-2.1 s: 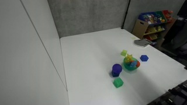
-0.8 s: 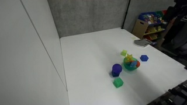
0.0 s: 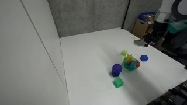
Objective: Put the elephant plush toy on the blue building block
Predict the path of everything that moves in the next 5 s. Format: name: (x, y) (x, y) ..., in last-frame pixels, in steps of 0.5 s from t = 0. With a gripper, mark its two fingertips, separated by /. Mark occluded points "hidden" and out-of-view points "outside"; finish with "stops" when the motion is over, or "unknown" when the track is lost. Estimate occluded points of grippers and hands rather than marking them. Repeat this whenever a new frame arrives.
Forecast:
light blue elephant plush toy: (134, 64) (134, 64) (134, 64) (134, 64) (134, 64) (132, 64) (131, 64) (131, 59) (133, 51) (147, 49) (152, 50)
gripper: (155, 43)/(146, 47) (146, 52)/(138, 55) (143, 57)/(135, 60) (141, 59)/(132, 61) (140, 62)/(130, 63) (138, 66)/(131, 66) (134, 65)/(132, 65) (132, 59)/(131, 59) (137, 52)/(136, 52) (149, 48)/(148, 49) (155, 51)/(154, 51)

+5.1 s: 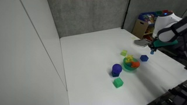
light blue elephant plush toy: (153, 51) (150, 52) (147, 53) (146, 54) (141, 54) (138, 58) stops
gripper: (155, 51)/(154, 51) (153, 52)/(152, 52) (150, 53)/(149, 53) (148, 54)/(147, 54) (151, 53)/(145, 54) (150, 48)/(141, 49) (147, 44)/(138, 46) (149, 43)/(138, 46) (158, 37)/(147, 39) (173, 27)/(161, 28) (178, 25)/(165, 26)

